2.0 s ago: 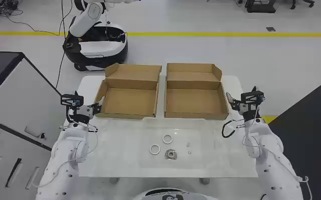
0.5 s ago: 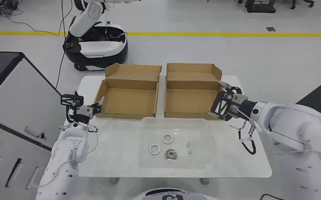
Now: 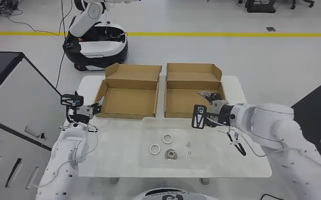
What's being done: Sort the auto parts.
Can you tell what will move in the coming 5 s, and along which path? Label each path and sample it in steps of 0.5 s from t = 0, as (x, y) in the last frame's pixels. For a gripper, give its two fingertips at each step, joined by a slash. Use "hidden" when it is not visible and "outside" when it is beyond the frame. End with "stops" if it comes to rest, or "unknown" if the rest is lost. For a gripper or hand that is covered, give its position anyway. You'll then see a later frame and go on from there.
robot's right gripper: (197, 125)/(201, 89) (198, 136)/(196, 99) (202, 147)/(197, 109) (202, 147)/(196, 110) (203, 161)/(194, 123) (200, 162)/(194, 126) (196, 160)/(193, 127) (194, 157)/(193, 129) (191, 150)/(191, 136) (190, 148)/(191, 135) (188, 150)/(188, 137)

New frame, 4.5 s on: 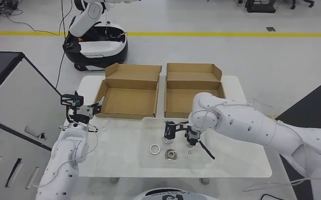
silver hex bolt: (188, 144) hidden hidden hidden hidden (191, 140) (190, 139) (190, 136) (192, 133) (194, 130) (207, 134)
robot's right gripper: (190, 148)/(190, 135) (188, 150)/(188, 137) (188, 149)/(188, 137) (189, 145)/(189, 143) (190, 142)/(190, 141) (190, 141)/(190, 140) (192, 134)/(192, 134) (192, 134)/(192, 133) (190, 133)/(190, 132) (194, 124)/(194, 124) (207, 129)/(207, 129)

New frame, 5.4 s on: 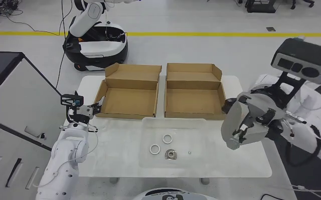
silver hex bolt: (233, 143) (239, 158) (234, 141) (230, 124) (226, 107) (198, 109) (210, 113) (201, 107) (211, 106) (218, 108) (218, 109)
robot's right gripper: (234, 138)/(233, 137) (237, 152)/(236, 151) (240, 150)/(238, 149) (237, 143)/(236, 143) (223, 109)/(222, 108) (192, 110)/(191, 110) (209, 114)/(208, 114) (207, 108)/(206, 108) (208, 109)/(207, 109) (217, 111)/(216, 110) (217, 111)/(216, 110)

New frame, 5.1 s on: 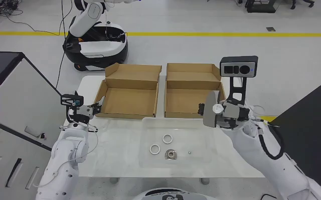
silver hex bolt: (218, 108) (179, 75) (195, 70) (200, 72) (205, 85) (209, 91) hidden hidden hidden hidden hidden
robot's right gripper: (216, 110)/(215, 110) (181, 77)/(180, 77) (197, 72)/(197, 72) (202, 72)/(203, 72) (207, 83)/(207, 83) (212, 89)/(212, 89) (213, 90)/(213, 90) (212, 94)/(213, 93) (211, 93)/(212, 93) (212, 99)/(212, 99) (211, 99)/(211, 98)

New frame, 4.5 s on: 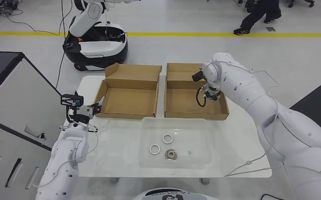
robot's right gripper: (212, 99)/(212, 99) (211, 99)/(211, 98) (208, 100)/(209, 100) (206, 102)/(210, 100) (196, 100)/(219, 89) (197, 96)/(220, 82) (195, 104)/(218, 86) (189, 118)/(208, 94) (191, 120)/(209, 96) (191, 120)/(209, 96) (192, 133)/(202, 102)

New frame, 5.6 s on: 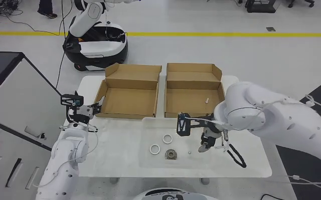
robot's right gripper: (201, 154)/(201, 119) (203, 158)/(201, 128) (194, 154)/(194, 136) (191, 155)/(192, 140) (190, 157)/(191, 143) (190, 158)/(190, 145) (190, 156)/(190, 146) (189, 155)/(190, 147) (189, 154)/(190, 147) (189, 150)/(189, 150) (187, 145)/(187, 145)

